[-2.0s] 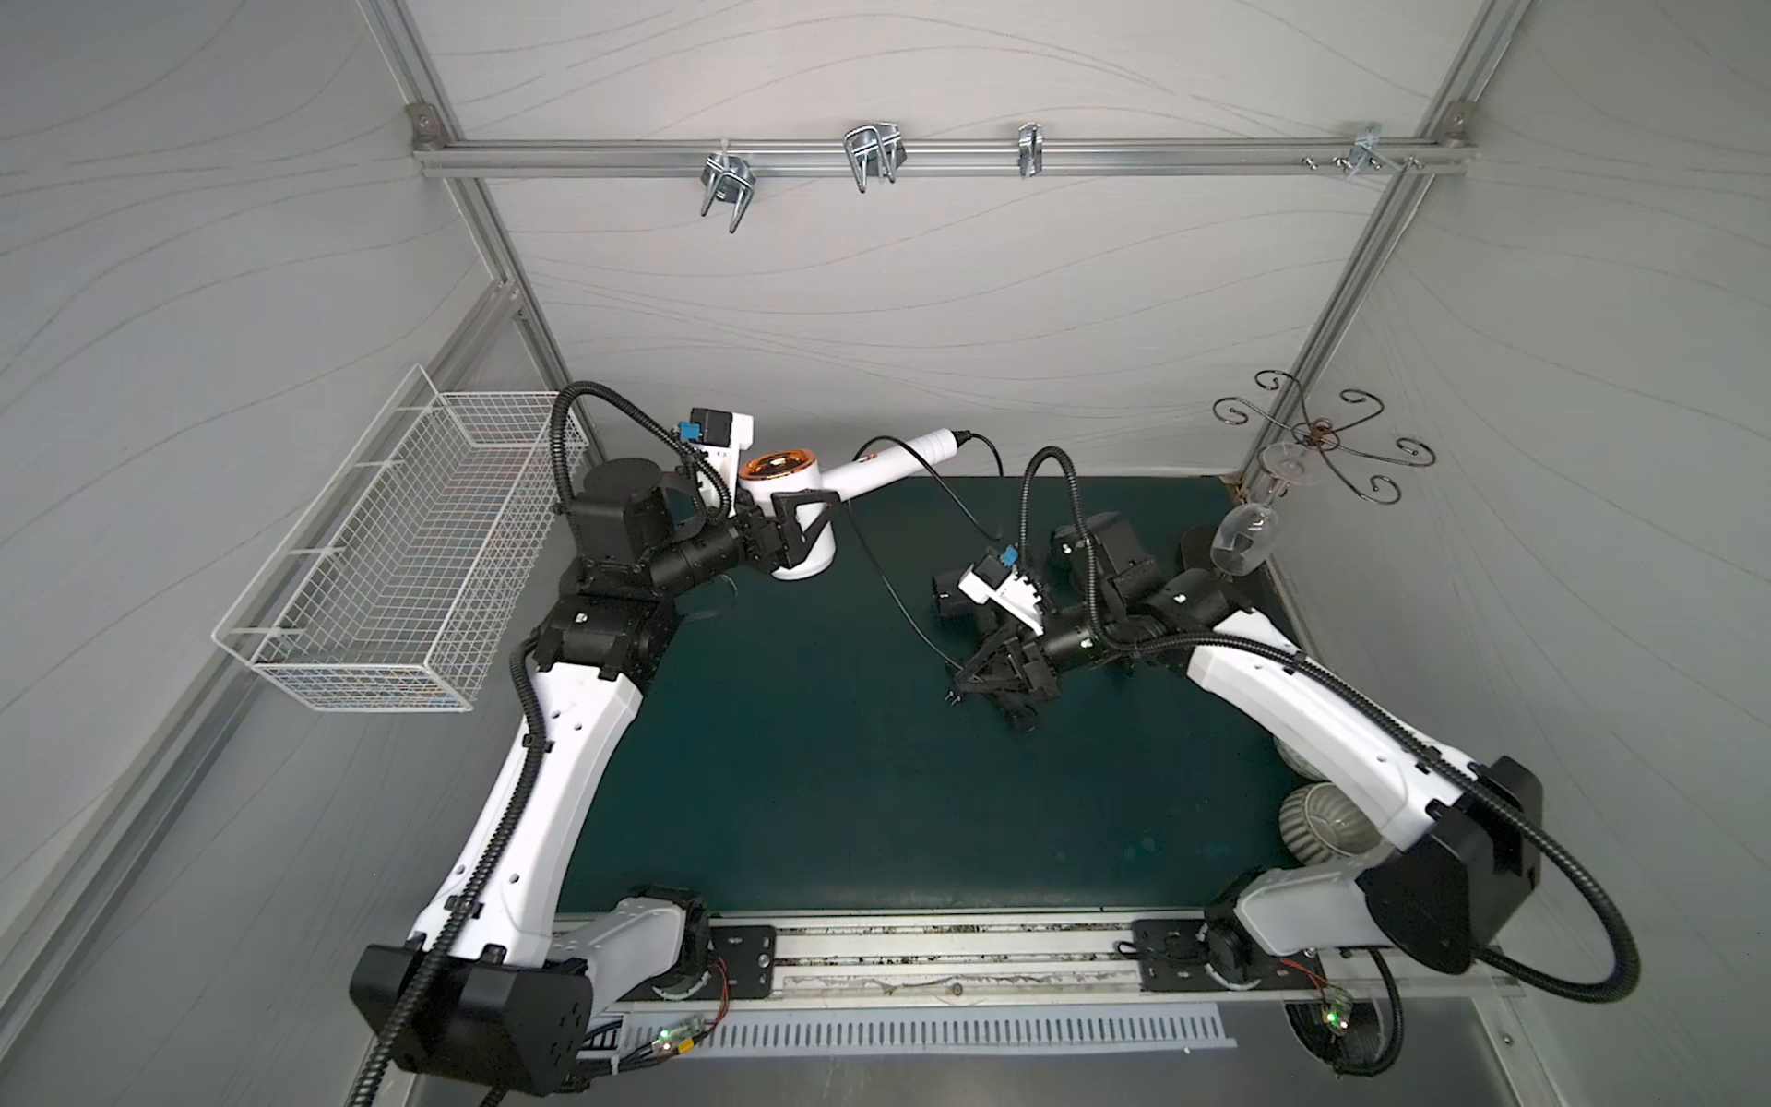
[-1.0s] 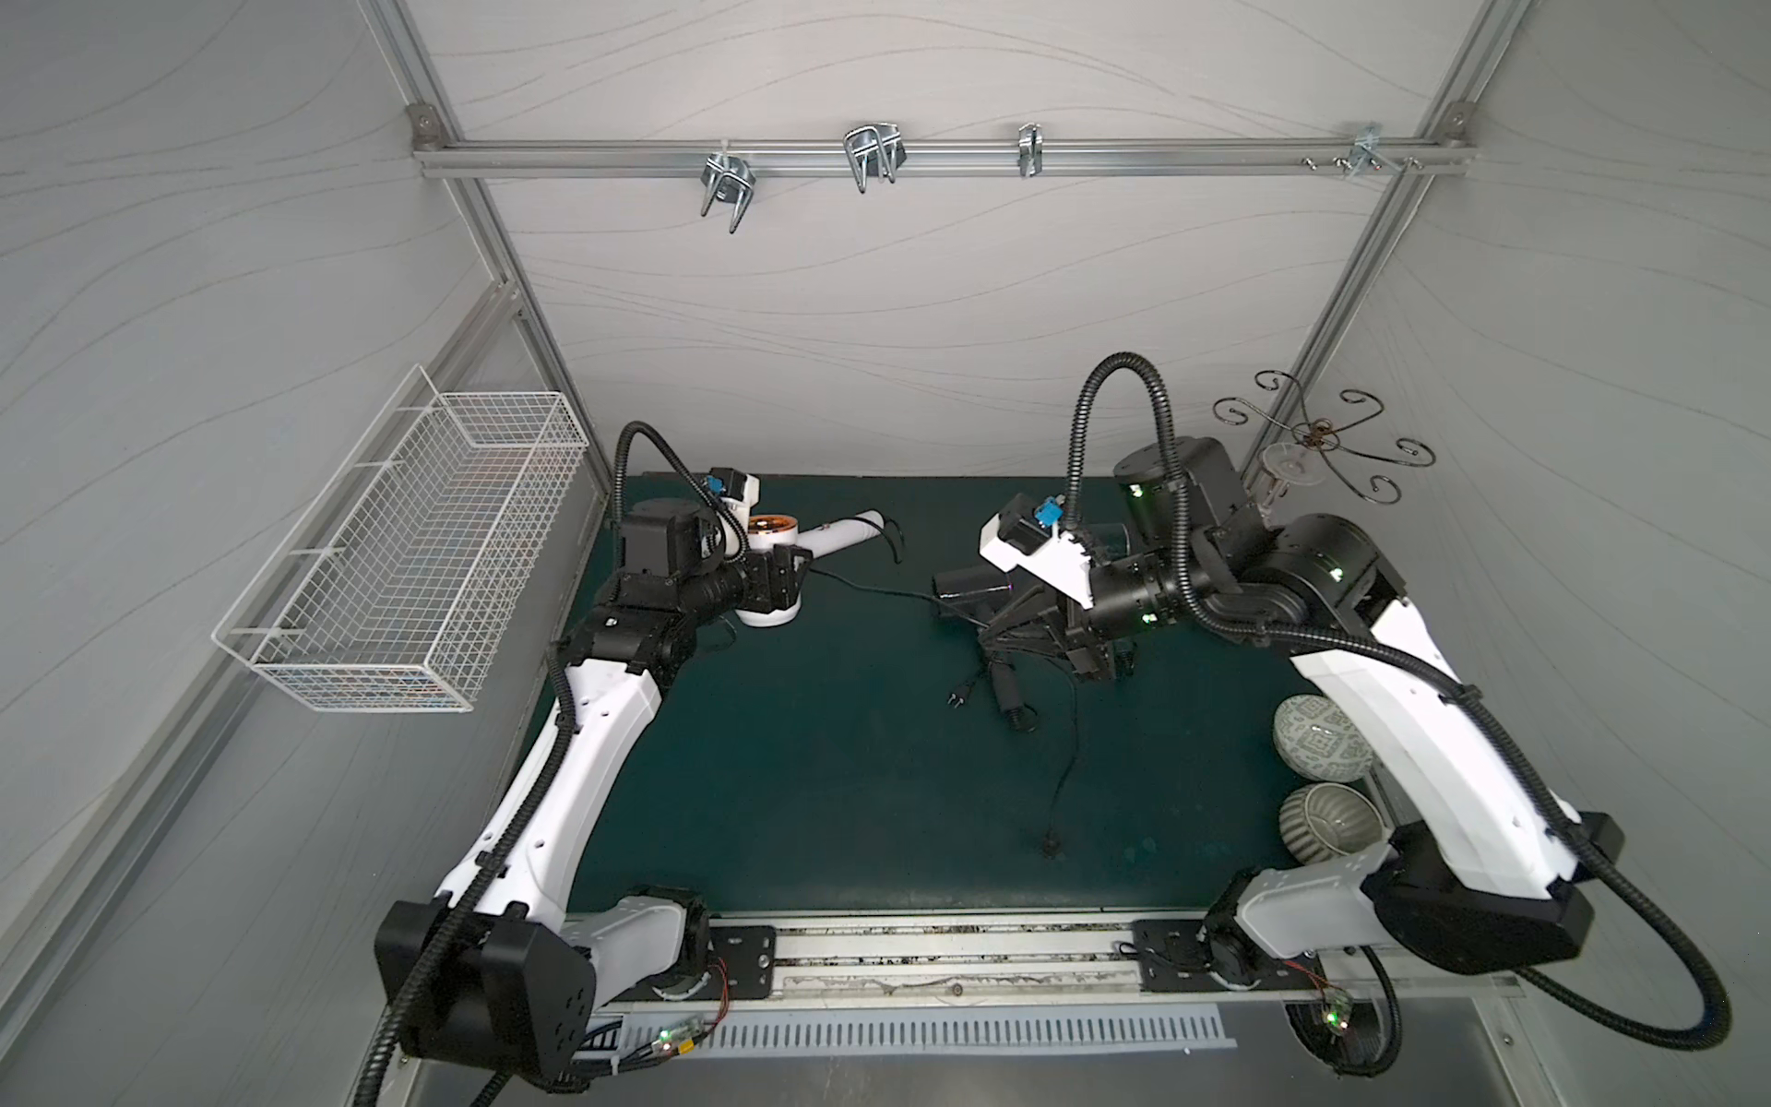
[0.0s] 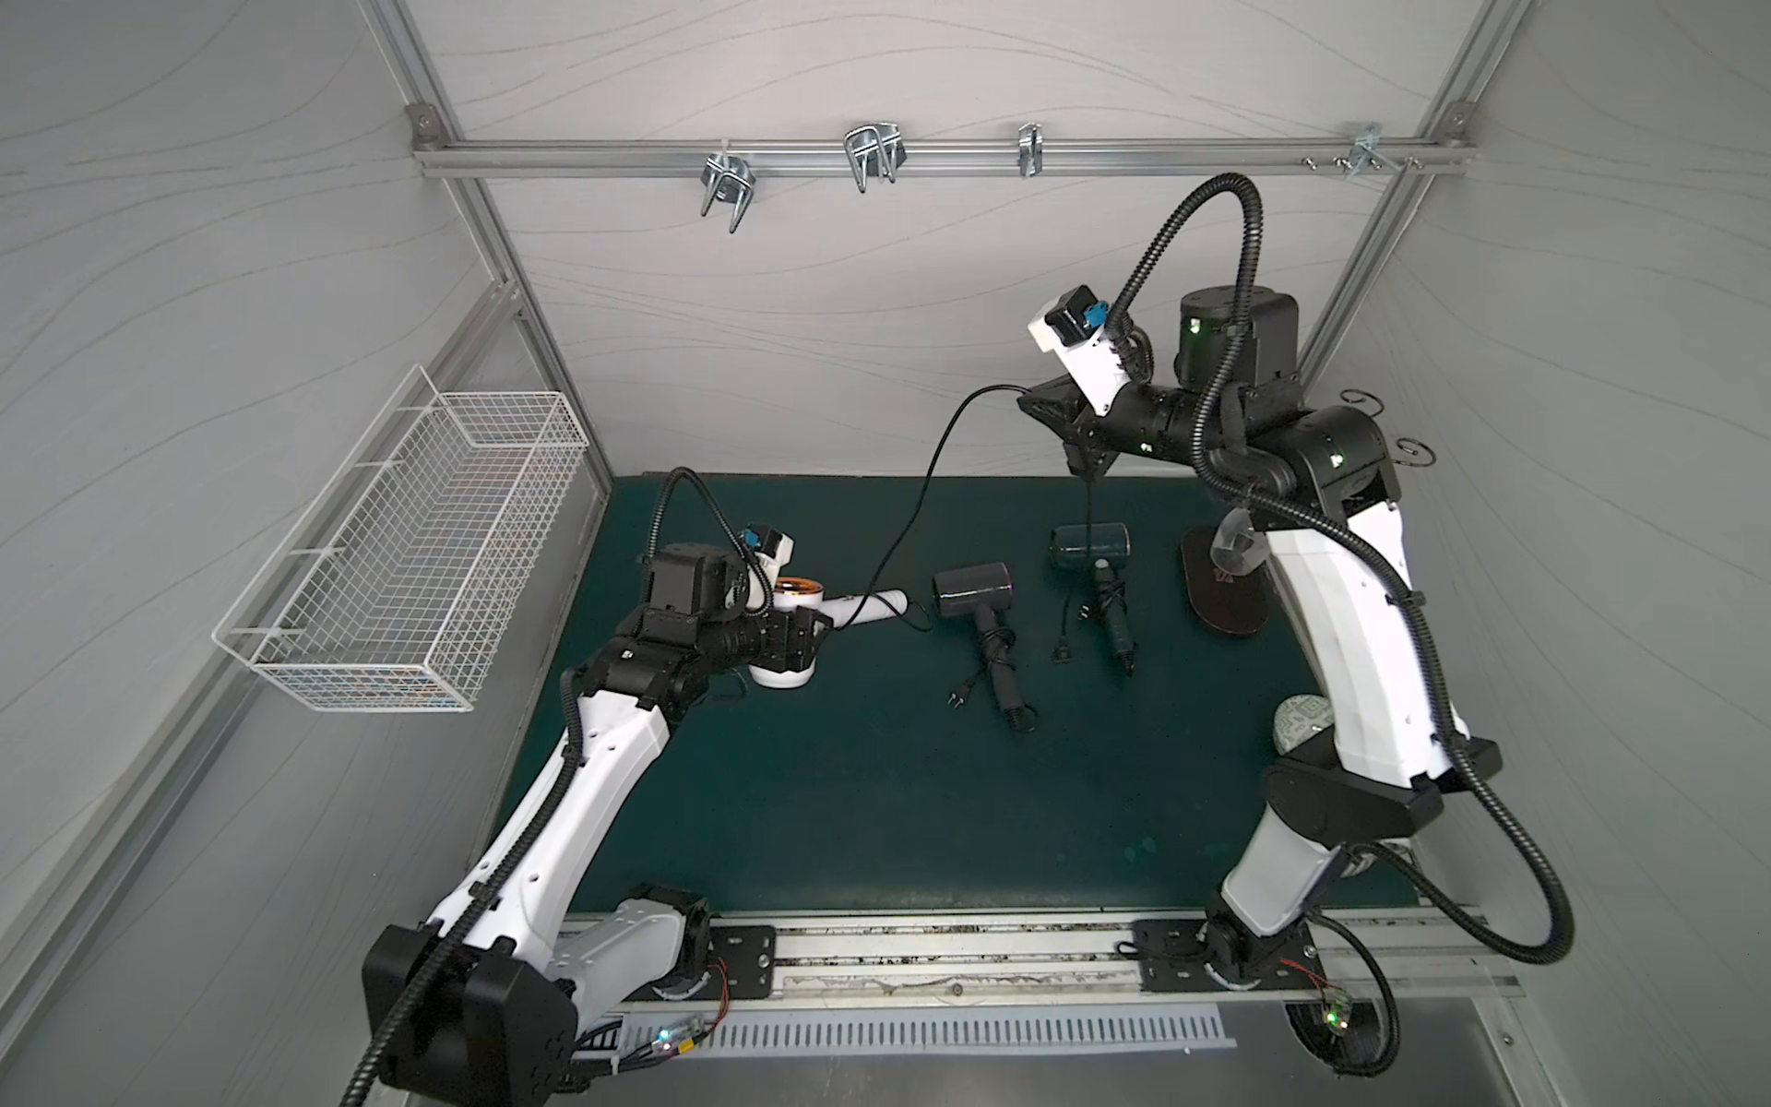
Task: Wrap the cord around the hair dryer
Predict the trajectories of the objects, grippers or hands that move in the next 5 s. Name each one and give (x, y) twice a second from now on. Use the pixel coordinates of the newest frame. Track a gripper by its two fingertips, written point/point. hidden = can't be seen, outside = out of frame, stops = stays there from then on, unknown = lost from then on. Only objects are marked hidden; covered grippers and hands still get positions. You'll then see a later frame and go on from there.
white hair dryer: (808, 623) (854, 602) (900, 582) (946, 562) (897, 510) (874, 508) (870, 523) (867, 528) (862, 535) (867, 537) (847, 541)
black power cord: (966, 509) (991, 522) (1016, 535) (1040, 548) (1009, 530) (999, 548) (1000, 560) (1006, 562) (1022, 575) (1041, 595) (1013, 587)
left gripper: (830, 623)/(816, 637) (865, 605)/(851, 619) (900, 588)/(886, 601) (935, 570)/(921, 584) (902, 519)/(888, 538) (885, 511)/(871, 532) (881, 524)/(868, 542) (877, 530)/(864, 547) (871, 533)/(859, 552) (875, 536)/(862, 556) (860, 537)/(848, 554)
right gripper: (1015, 396)/(1018, 404) (1017, 426)/(1020, 434) (1019, 457)/(1022, 465) (1021, 487)/(1024, 495) (1009, 538)/(1012, 547) (1003, 551)/(1006, 559) (1004, 537)/(1007, 545) (1018, 537)/(1021, 546) (1045, 559)/(1047, 567) (1050, 558)/(1052, 567) (1031, 550)/(1034, 558)

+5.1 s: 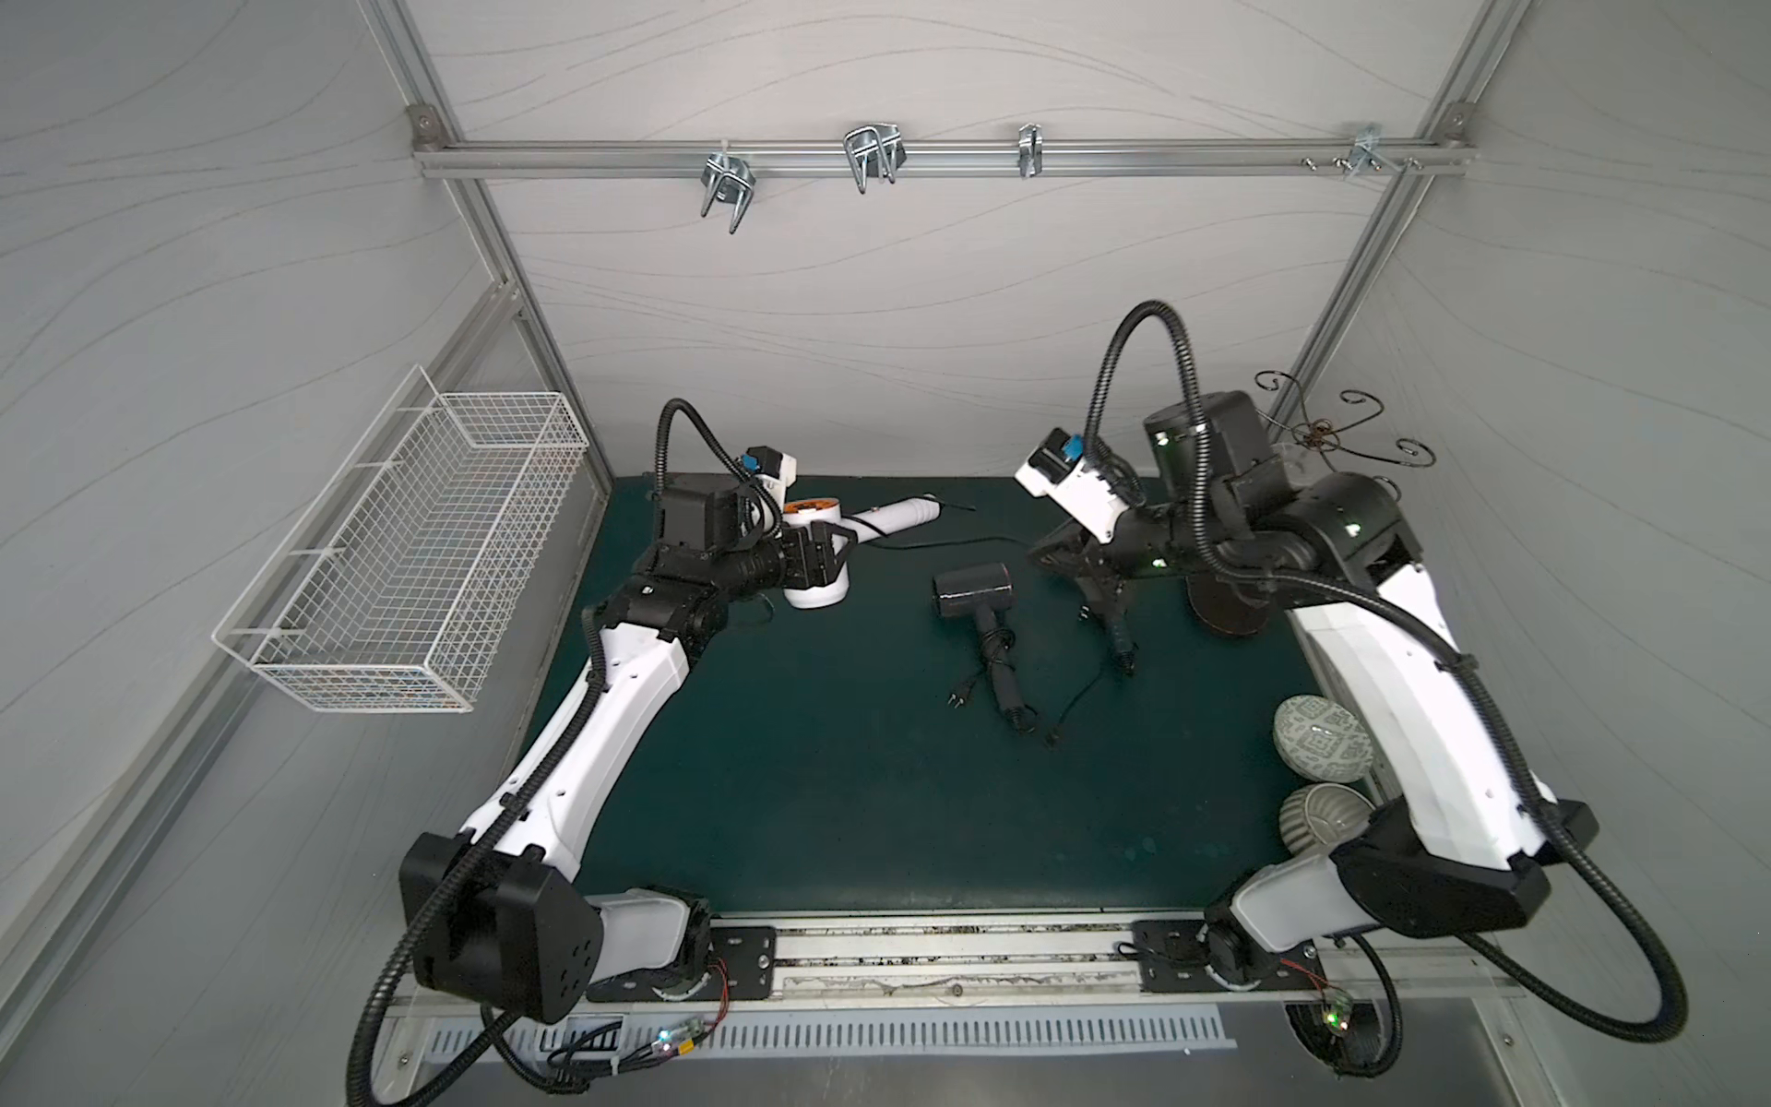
white hair dryer: (841, 542) (852, 573) (863, 606) (985, 648) (980, 542) (944, 524) (909, 505) (898, 527) (963, 605) (981, 554) (982, 468)
black power cord: (1005, 584) (999, 558) (999, 537) (1082, 567) (1099, 540) (1061, 545) (1023, 550) (1024, 542) (1075, 580) (1083, 551) (1078, 502)
left gripper: (855, 537)/(844, 553) (863, 570)/(851, 587) (875, 606)/(861, 620) (977, 656)/(963, 661) (969, 548)/(955, 559) (943, 525)/(930, 540) (918, 503)/(904, 521) (909, 523)/(897, 540) (967, 604)/(952, 612) (977, 552)/(962, 564) (970, 463)/(958, 484)
right gripper: (1027, 548)/(1029, 556) (1032, 485)/(1035, 493) (1032, 429)/(1035, 437) (1082, 407)/(1085, 415) (1110, 482)/(1112, 490) (1077, 500)/(1080, 509) (1044, 519)/(1047, 528) (1055, 501)/(1058, 509) (1077, 487)/(1080, 495) (1071, 496)/(1074, 505) (1057, 512)/(1060, 520)

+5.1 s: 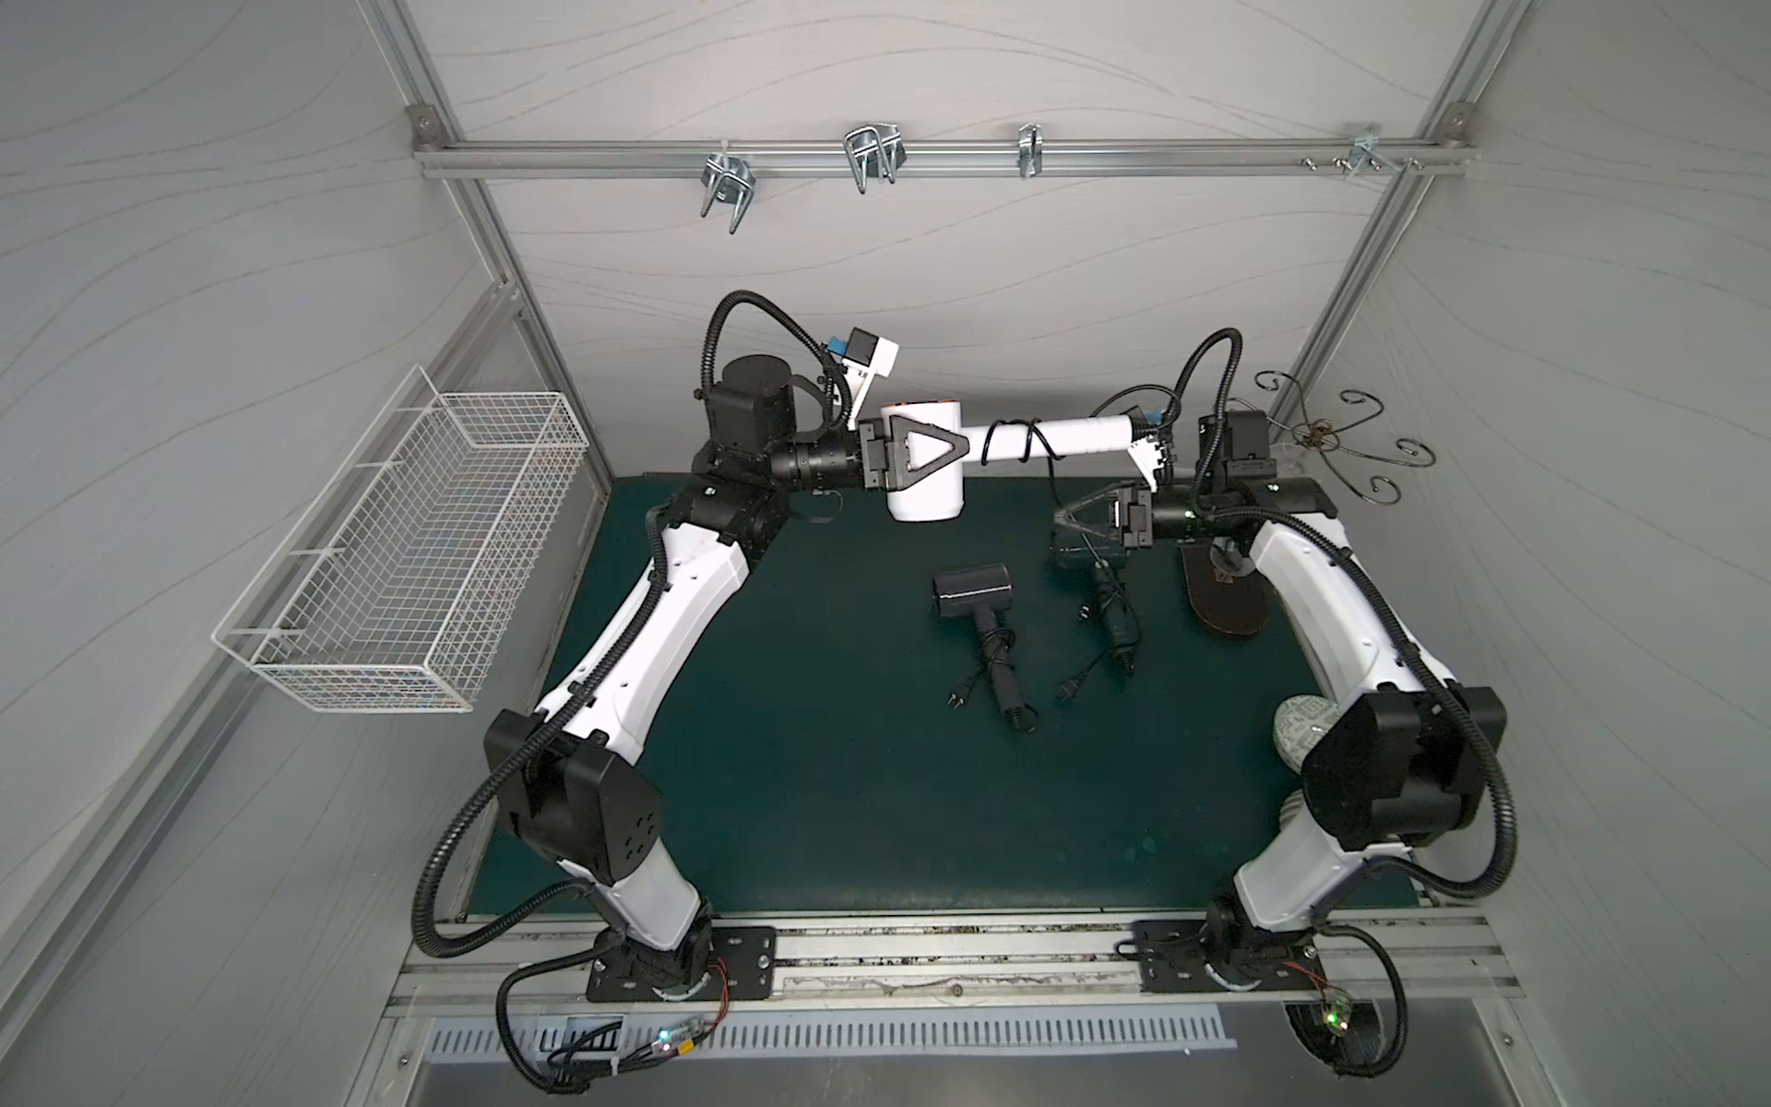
white hair dryer: (982, 451) (958, 397) (938, 373) (907, 371) (875, 417) (887, 517) (944, 610) (1010, 661) (996, 576) (952, 498) (927, 496)
black power cord: (1076, 493) (1052, 441) (1034, 427) (1006, 427) (980, 472) (997, 541) (1045, 588) (1090, 614) (1076, 567) (1049, 523) (1023, 527)
left gripper: (969, 446)/(957, 468) (944, 394)/(933, 419) (924, 371)/(913, 396) (897, 368)/(888, 394) (884, 411)/(873, 432) (902, 510)/(889, 526) (955, 605)/(940, 614) (1010, 659)/(993, 664) (988, 576)/(974, 584) (941, 498)/(930, 518) (925, 493)/(914, 513)
right gripper: (1054, 515)/(1057, 523) (1023, 571)/(1025, 577) (1014, 595)/(1016, 601) (1008, 612)/(1012, 617) (996, 635)/(1002, 641) (1007, 589)/(1012, 597) (1029, 531)/(1032, 539) (1038, 498)/(1040, 506) (1071, 531)/(1074, 540) (1049, 570)/(1052, 578) (1023, 613)/(1027, 622)

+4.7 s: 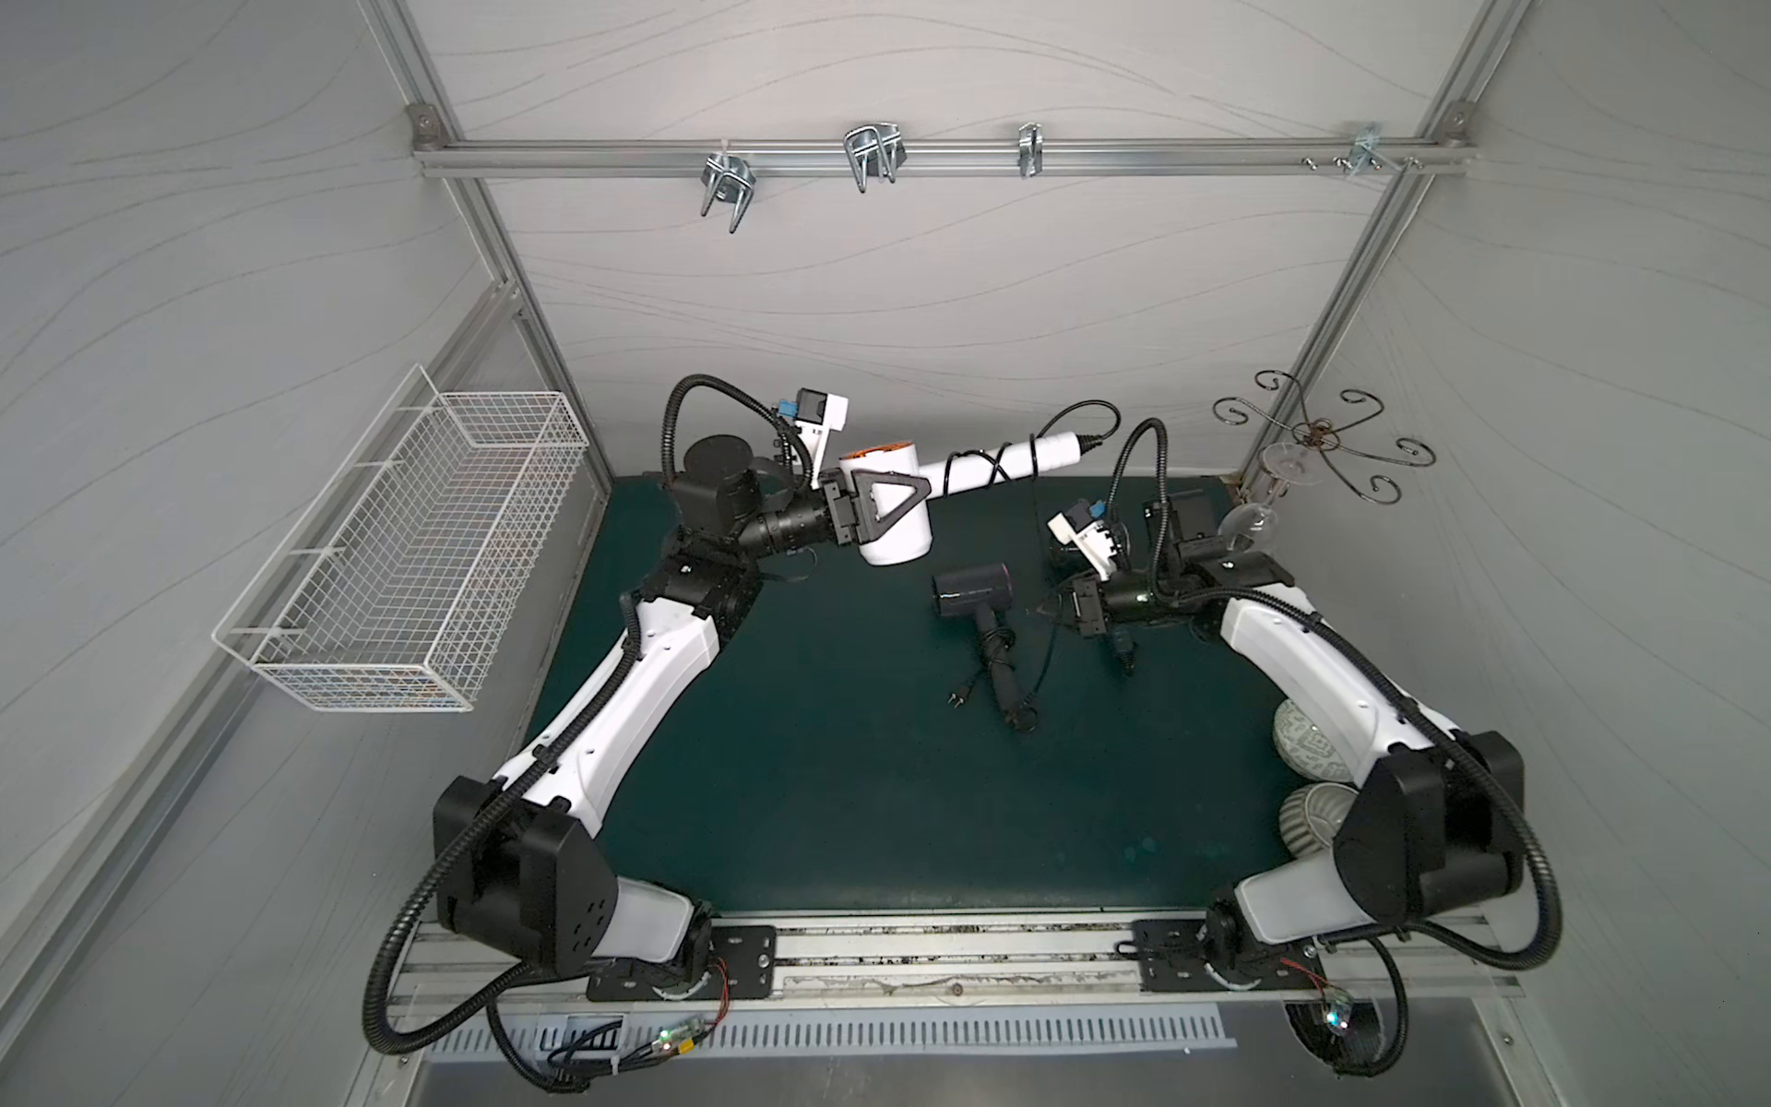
white hair dryer: (941, 487) (918, 503) (913, 537) (957, 606) (974, 606) (981, 613) (979, 592) (974, 575) (971, 565) (964, 555) (956, 546)
black power cord: (1038, 515) (1013, 536) (1010, 570) (1038, 598) (1057, 601) (1062, 621) (1059, 614) (1062, 599) (1067, 584) (1060, 571) (1050, 563)
left gripper: (930, 487)/(919, 506) (921, 497)/(910, 517) (930, 531)/(919, 548) (969, 606)/(955, 614) (982, 612)/(966, 617) (987, 619)/(970, 622) (982, 592)/(968, 599) (974, 571)/(961, 581) (964, 560)/(953, 571) (953, 548)/(942, 560) (945, 538)/(934, 552)
right gripper: (1038, 606)/(1040, 614) (1013, 618)/(1018, 626) (1010, 601)/(1015, 609) (1040, 573)/(1046, 581) (1060, 553)/(1063, 562) (1048, 570)/(1051, 578) (1050, 565)/(1052, 574) (1061, 569)/(1064, 577) (1073, 578)/(1076, 587) (1064, 584)/(1067, 592) (1053, 594)/(1055, 602)

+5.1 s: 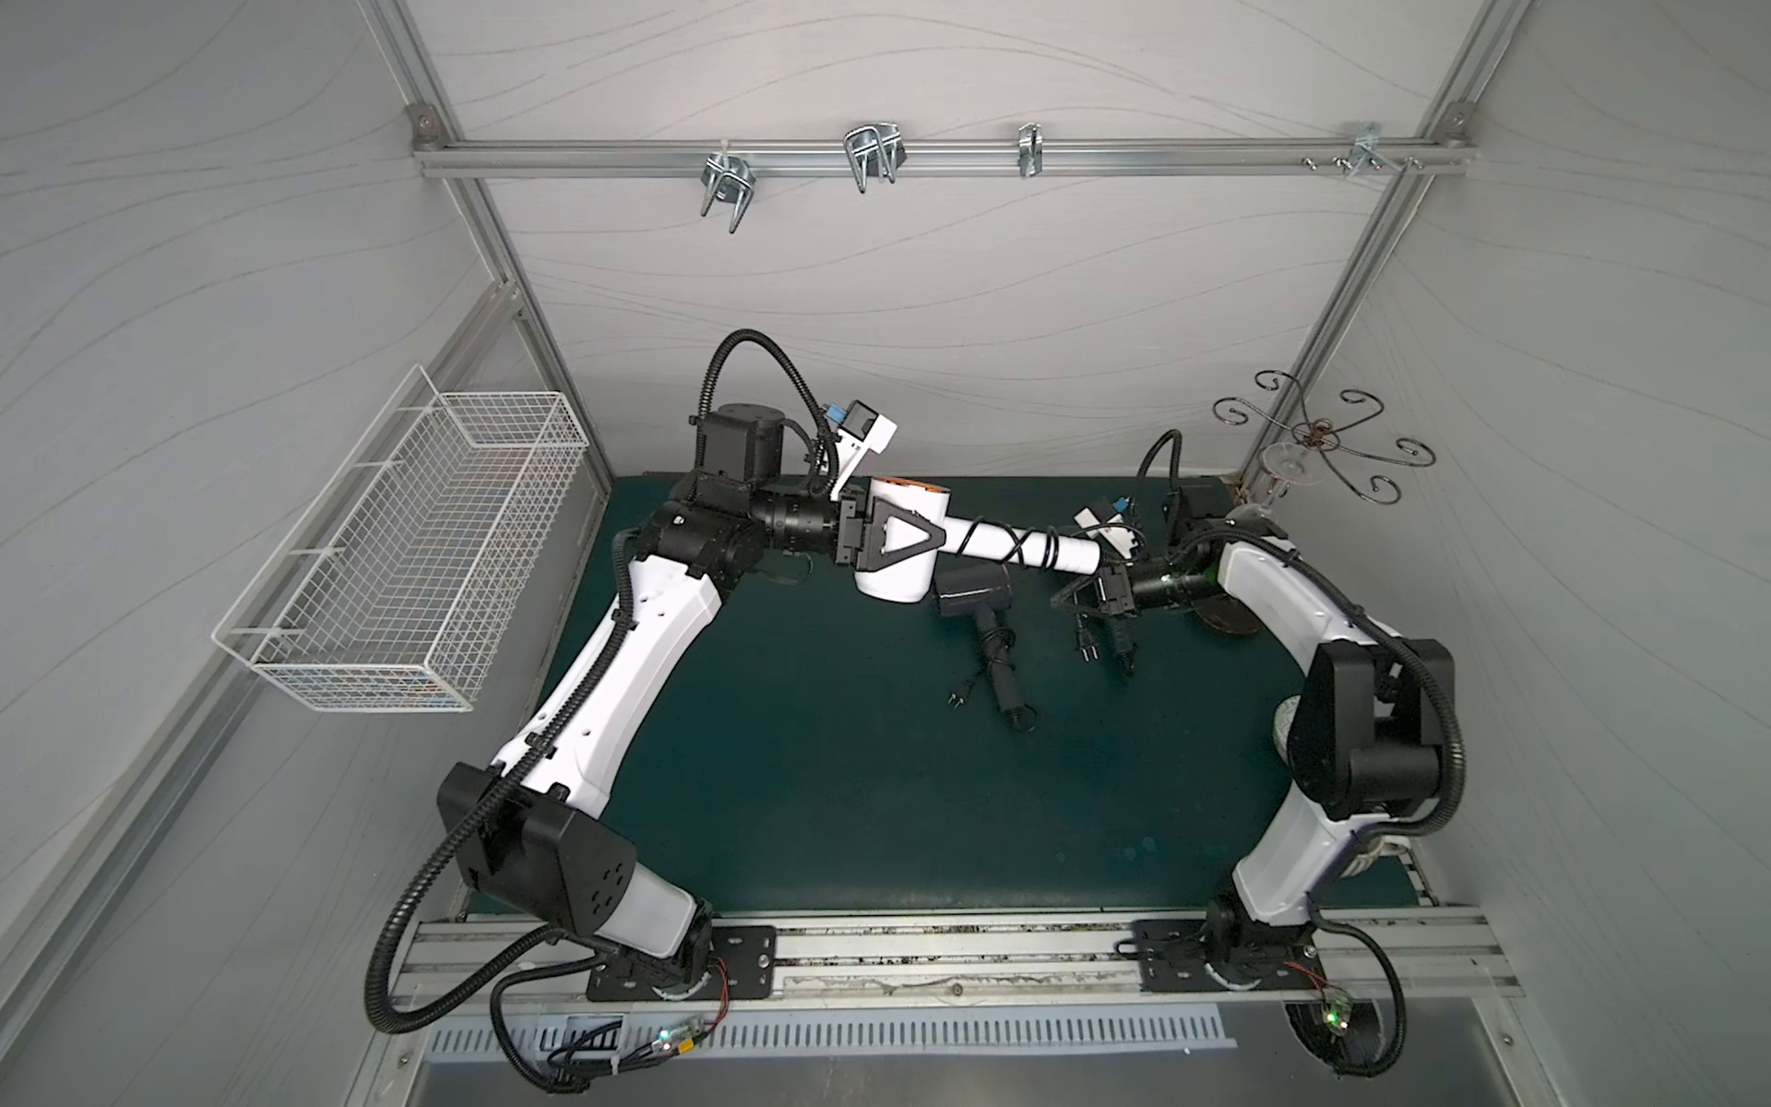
white hair dryer: (955, 545) (949, 537) (944, 529) (941, 529) (938, 528) (935, 525) (932, 516) (926, 538) (920, 559) (921, 634) (913, 703)
black power cord: (1049, 562) (1046, 556) (1046, 548) (1049, 548) (1049, 548) (1048, 545) (1042, 539) (1020, 564) (999, 589) (998, 644) (988, 707)
left gripper: (944, 537)/(933, 551) (941, 529)/(930, 545) (933, 523)/(921, 540) (932, 523)/(921, 539) (930, 520)/(919, 537) (927, 517)/(916, 534) (927, 508)/(916, 527) (932, 532)/(920, 547) (937, 556)/(924, 567) (938, 631)/(924, 638) (927, 696)/(913, 700)
right gripper: (1052, 595)/(1054, 603) (1052, 598)/(1054, 606) (1054, 603)/(1057, 612) (1063, 598)/(1065, 606) (1063, 598)/(1066, 606) (1071, 602)/(1074, 610) (1069, 621)/(1072, 629) (1036, 635)/(1040, 643) (1003, 649)/(1009, 657) (988, 644)/(993, 652) (979, 684)/(986, 690)

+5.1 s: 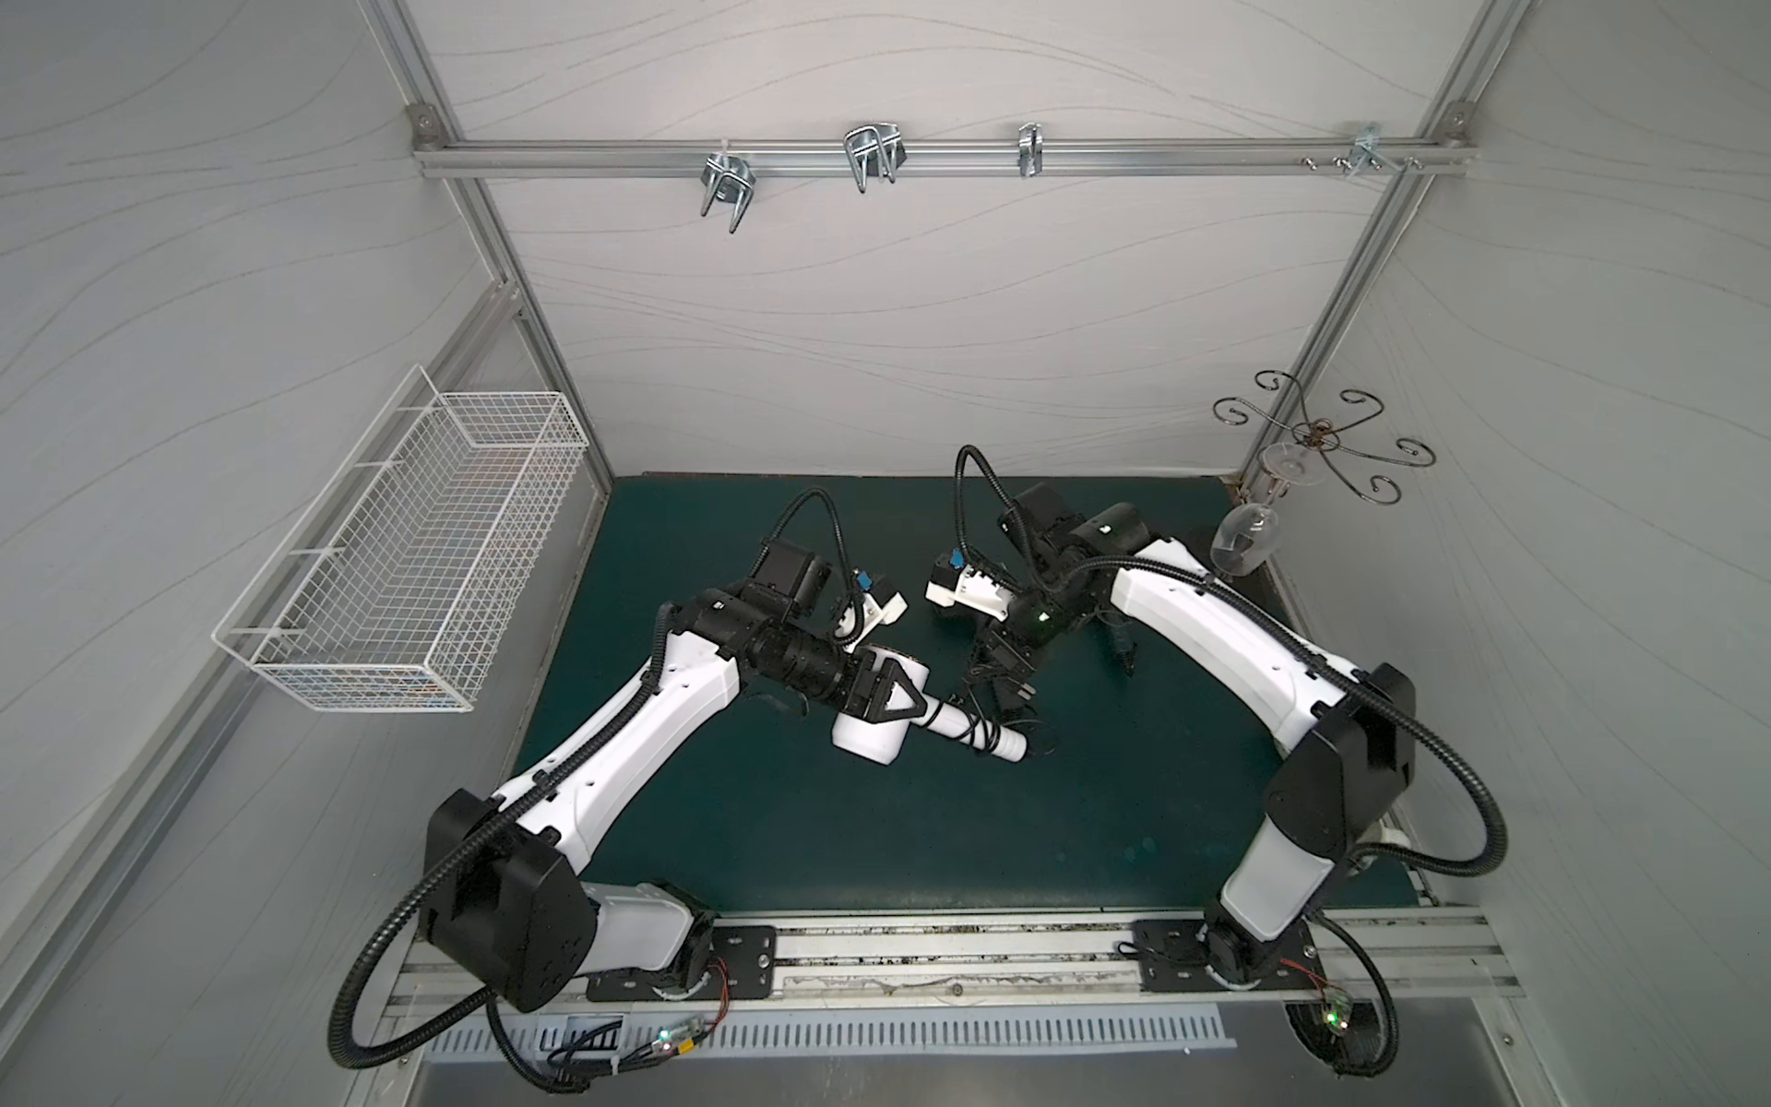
black power cord: (985, 720) (982, 739) (988, 743) (997, 744) (1002, 733) (1010, 727) stops
right gripper: (977, 695)/(985, 700) (957, 689)/(966, 695) (949, 689)/(957, 695) (940, 688)/(950, 695) (935, 683)/(952, 692) (937, 631)/(956, 645) (961, 598)/(972, 617) (1008, 644)/(1019, 661) (1018, 714)/(1035, 731) (1012, 719)/(1029, 735) (1000, 705)/(1017, 721)

